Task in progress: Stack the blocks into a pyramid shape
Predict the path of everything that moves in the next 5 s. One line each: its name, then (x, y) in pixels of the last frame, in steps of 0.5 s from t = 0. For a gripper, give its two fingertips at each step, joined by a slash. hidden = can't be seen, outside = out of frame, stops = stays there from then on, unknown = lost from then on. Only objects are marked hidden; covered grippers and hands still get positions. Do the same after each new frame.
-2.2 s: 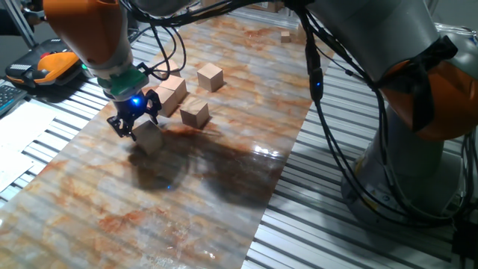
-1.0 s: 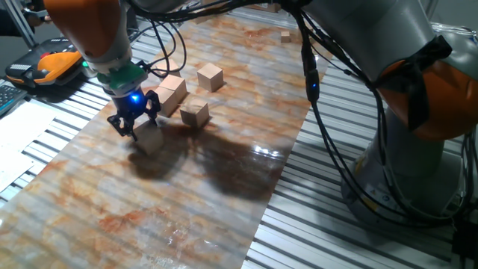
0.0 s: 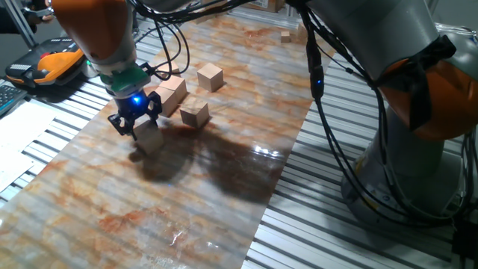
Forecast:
wooden cube: (149, 137) (148, 134) (147, 129) (151, 123) (154, 120) (153, 120) (152, 120) (151, 117) stops
gripper: (136, 138)/(154, 127) (135, 134)/(155, 126) (136, 130)/(156, 124) (142, 120)/(162, 117) (145, 116)/(165, 115) (146, 114)/(165, 116) (146, 113)/(164, 116) (144, 108)/(162, 112) stops

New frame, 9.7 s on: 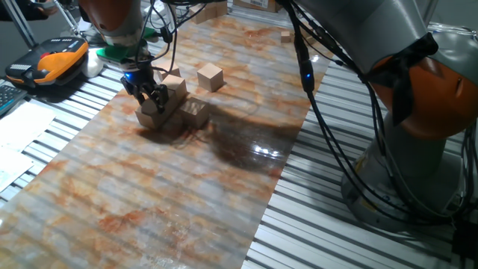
gripper: (146, 107)/(161, 112) (146, 107)/(161, 112) (146, 107)/(161, 113) (147, 108)/(162, 113) (145, 107)/(163, 113) (141, 103)/(163, 111) (137, 101)/(159, 109) (138, 102)/(157, 108) (136, 101)/(156, 106) (135, 100)/(156, 104) (135, 101)/(151, 102)

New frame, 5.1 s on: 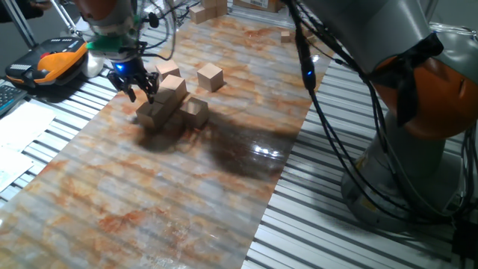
gripper: (136, 101)/(151, 102) (141, 100)/(150, 101) (147, 100)/(147, 100) (151, 94)/(151, 94) (152, 86)/(152, 86) (153, 80)/(153, 80) (153, 75)/(153, 75) (152, 69)/(152, 69) stops

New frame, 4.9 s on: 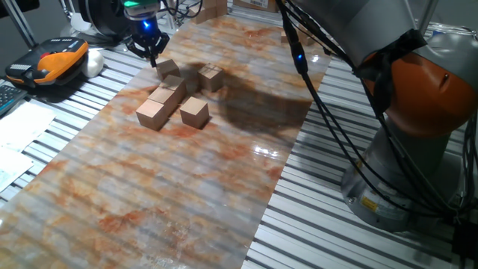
gripper: (154, 66)/(154, 66) (154, 67)/(154, 67) (154, 67)/(154, 67) (155, 67)/(155, 67) (162, 67)/(162, 67) (165, 67)/(165, 67) (160, 68)/(170, 65) (154, 69)/(175, 60) (154, 71)/(177, 59) (155, 71)/(179, 60) (156, 73)/(180, 62)

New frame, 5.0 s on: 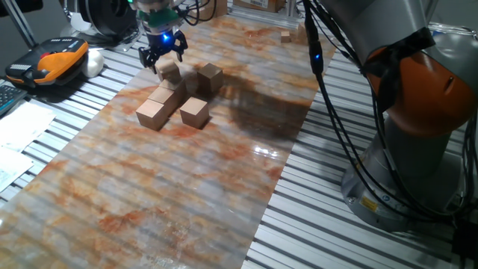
gripper: (156, 73)/(180, 62) (156, 74)/(180, 63) (156, 75)/(179, 64) (157, 77)/(180, 66) (157, 77)/(180, 66) (157, 77)/(180, 67) (158, 78)/(181, 68) (158, 79)/(182, 69) (161, 79)/(180, 71) stops

